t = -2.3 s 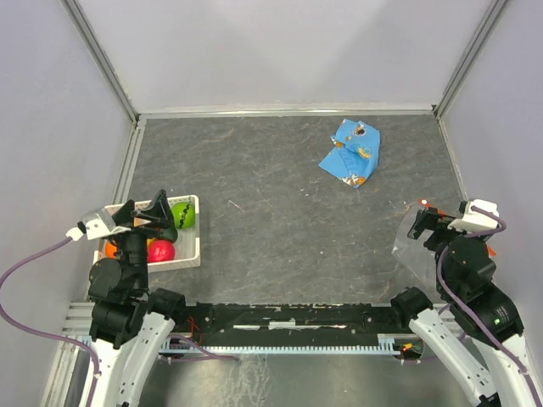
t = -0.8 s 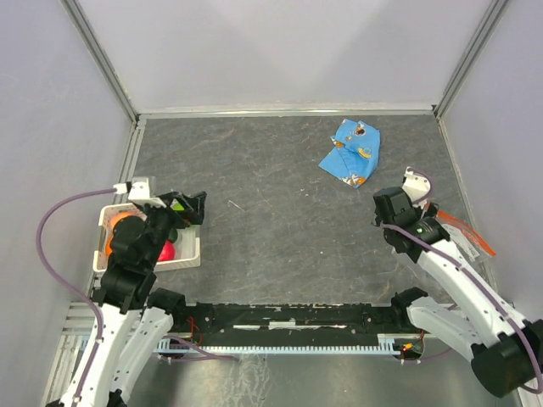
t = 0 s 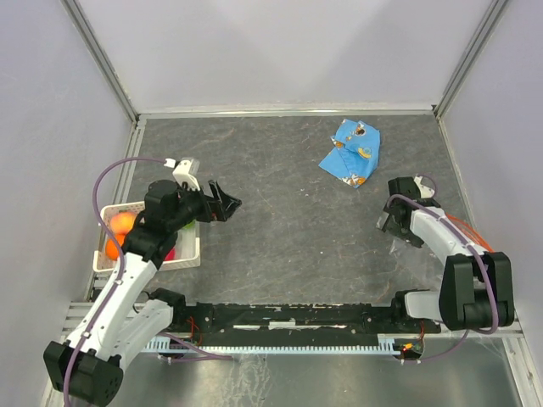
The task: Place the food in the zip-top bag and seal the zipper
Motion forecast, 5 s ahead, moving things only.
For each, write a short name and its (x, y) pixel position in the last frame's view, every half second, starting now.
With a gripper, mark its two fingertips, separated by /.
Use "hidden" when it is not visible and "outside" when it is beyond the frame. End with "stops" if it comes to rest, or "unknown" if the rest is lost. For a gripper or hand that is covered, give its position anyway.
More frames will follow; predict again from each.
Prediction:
clear zip-top bag with orange zipper: (440, 246) (428, 242) (387, 224) (329, 216) (294, 214) (279, 213) (287, 209) (297, 203) (300, 199) (302, 203) (305, 207)
robot's left gripper: (217, 200)/(240, 201) (229, 205)/(249, 204) (242, 210)/(261, 210) (246, 213)/(264, 211) (249, 219)/(264, 216) (256, 212)/(256, 212) (268, 208)/(268, 208) (283, 198)/(283, 198) (289, 202)/(289, 202) (293, 206)/(293, 206) (295, 210)/(295, 210)
robot's right gripper: (386, 231)/(412, 243) (388, 235)/(388, 235) (357, 227)/(357, 227) (313, 236)/(313, 236) (287, 243)/(287, 243) (281, 241)/(282, 240) (280, 217)/(296, 205) (299, 182)/(324, 174) (304, 163)/(331, 162) (300, 166)/(326, 166) (299, 165)/(324, 165)

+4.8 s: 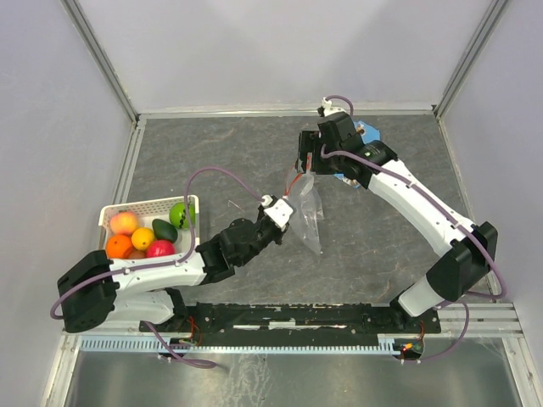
clear zip-top bag with orange zipper: (305, 206) (306, 210) (306, 207) (322, 190) (324, 202) (314, 216) (306, 217) (300, 216) (294, 214) (294, 211) (294, 208)
robot's left gripper: (295, 209)/(295, 209) (297, 212)/(297, 212) (298, 215)/(298, 215) (283, 211)/(302, 229) (270, 205)/(294, 213) (275, 201)/(295, 203) (284, 206)/(284, 206) (279, 205)/(279, 205) (277, 206)/(277, 206) stops
robot's right gripper: (298, 166)/(324, 166) (297, 173)/(320, 173) (306, 183)/(310, 183) (317, 173)/(317, 173) (311, 190)/(311, 190) (300, 202)/(300, 202) (295, 205)/(298, 202) (295, 208)/(309, 200) (298, 213)/(311, 207) (301, 208)/(308, 205) (312, 197)/(312, 197)

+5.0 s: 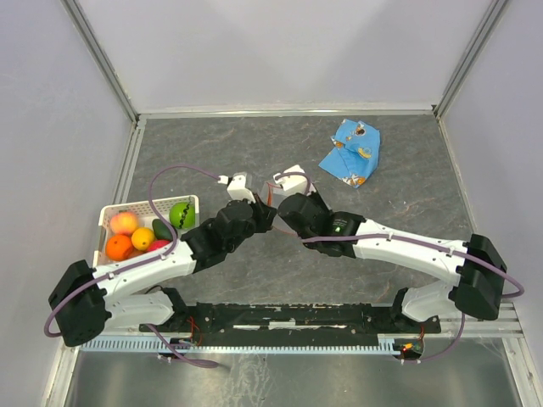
clear zip-top bag with orange zipper: (294, 208) (299, 204) (298, 201) (301, 203) (305, 203) (305, 203) (307, 203) (308, 203) (305, 202) (295, 202) (289, 203)
small green striped watermelon: (182, 215) (182, 215) (182, 215) (182, 215) (182, 215) (182, 215) (183, 216) (184, 215) (184, 208) (196, 202) (230, 201)
dark green avocado: (165, 231) (165, 231) (165, 231) hidden hidden (165, 231) (164, 231) (164, 230) (174, 228) (188, 225) (188, 226)
yellow lemon: (143, 238) (143, 238) (143, 238) (143, 238) hidden hidden (143, 238) (143, 238) hidden (157, 229) (152, 227)
robot's left gripper: (275, 209)/(275, 209) (273, 213)/(273, 213) (260, 211)/(275, 209) (205, 210)/(229, 200) (172, 219)/(195, 202) (165, 223)/(186, 204) (171, 223)/(191, 204) (174, 224)/(193, 206) (169, 212)/(188, 194) (184, 202)/(204, 188) (222, 200)/(238, 192)
robot's right gripper: (312, 197)/(312, 197) (330, 184)/(330, 184) (321, 184)/(321, 184) (323, 190)/(323, 190) (326, 192)/(326, 192) (326, 192)/(326, 192) (328, 192)/(328, 192) (327, 192)/(327, 192) (325, 193)/(325, 193) (310, 192)/(310, 192) (298, 194)/(298, 194)

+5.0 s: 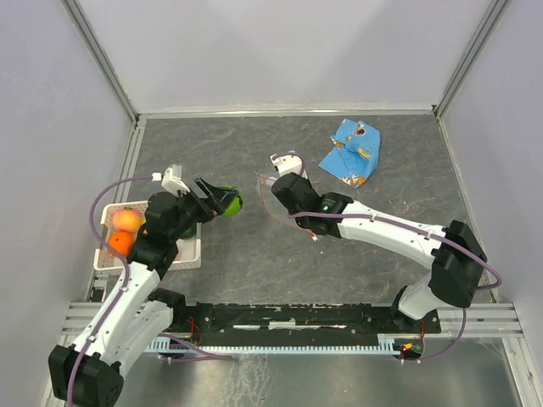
clear zip-top bag with orange zipper: (289, 203) (286, 205) (283, 207) (280, 208) (277, 213) (274, 218) (275, 218) (275, 218) (277, 207) (281, 195) (293, 197)
small green striped watermelon: (228, 201) (243, 206) (254, 212) (263, 215) (258, 213) (254, 211) (260, 215) (266, 218) (268, 212) (274, 204) (293, 207)
robot's left gripper: (220, 200)/(236, 191) (250, 196)/(262, 191) (251, 203)/(266, 196) (251, 214)/(273, 210) (244, 211)/(268, 205) (239, 211)/(265, 205) (240, 210)/(265, 205) (227, 224)/(247, 218) (246, 221)/(246, 221) (260, 189)/(260, 189) (269, 193)/(269, 193)
robot's right gripper: (298, 194)/(298, 194) (288, 198)/(288, 198) (284, 200)/(284, 200) (277, 198)/(277, 198) (270, 203)/(270, 203) (270, 208)/(270, 208) (272, 207)/(272, 207) (273, 206)/(273, 206) (278, 204)/(278, 204) (304, 182)/(304, 182) (324, 175)/(324, 175)

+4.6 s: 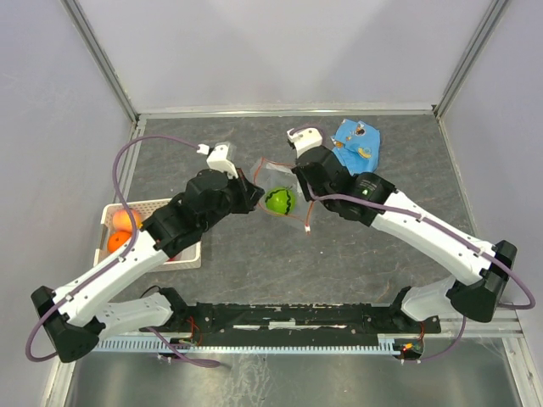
clear zip-top bag with orange zipper: (284, 193) (294, 197) (301, 201) (304, 203) stops
small green striped watermelon: (280, 201) (296, 208) (307, 212) (312, 213) (315, 214) stops
dark green avocado: hidden hidden hidden hidden hidden (188, 226) (188, 226) (188, 228) (188, 225) (191, 208) (210, 190)
robot's left gripper: (263, 190)/(263, 190) (266, 192)/(266, 192) (276, 201)/(278, 201) (248, 193)/(270, 192) (194, 203)/(219, 194) (168, 221)/(189, 207) (175, 232)/(193, 220) (180, 235)/(198, 224) (184, 235)/(199, 225) (179, 213)/(195, 204) (213, 193)/(228, 192)
robot's right gripper: (307, 180)/(307, 180) (331, 174)/(331, 174) (321, 183)/(321, 183) (315, 184)/(315, 184) (315, 188)/(315, 188) (313, 190)/(313, 190) stops

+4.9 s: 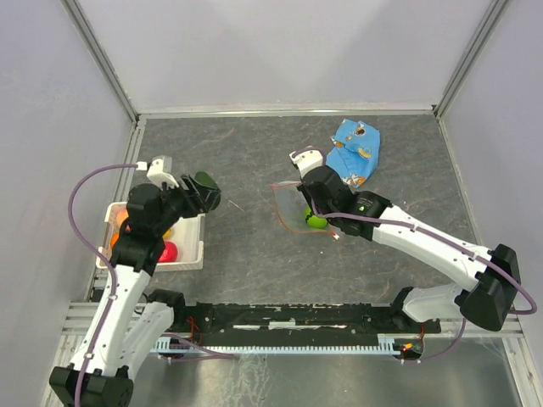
clear zip-top bag with orange zipper: (304, 207) (303, 209) (302, 211) (301, 213) (300, 215) (299, 217) (298, 218) (294, 213) (299, 207) (306, 201) (306, 202)
small green striped watermelon: (316, 217) (315, 219) (314, 222) (313, 224) (312, 227) (311, 229) (309, 229) (290, 229) (302, 221) (320, 211) (314, 213)
dark green avocado: (207, 189) (223, 194) (238, 199) (254, 203) (270, 208) (285, 213) (288, 216) (287, 223) (292, 213) (297, 201) (291, 205)
robot's left gripper: (203, 193)/(218, 189) (249, 188)/(262, 194) (281, 193)/(292, 211) (284, 197)/(295, 217) (277, 192)/(292, 214) (266, 188)/(284, 206) (254, 205)/(270, 210) (272, 200)/(272, 200) (271, 196)/(271, 196) (250, 191)/(272, 192) (195, 197)/(222, 185)
robot's right gripper: (314, 192)/(314, 192) (308, 193)/(308, 193) (304, 200)/(304, 200) (303, 201)/(303, 201) (301, 202)/(301, 202) (301, 202)/(301, 202) (300, 201)/(300, 201) (311, 193)/(311, 193) (320, 184)/(320, 184) (315, 178)/(315, 178) (313, 179)/(313, 179)

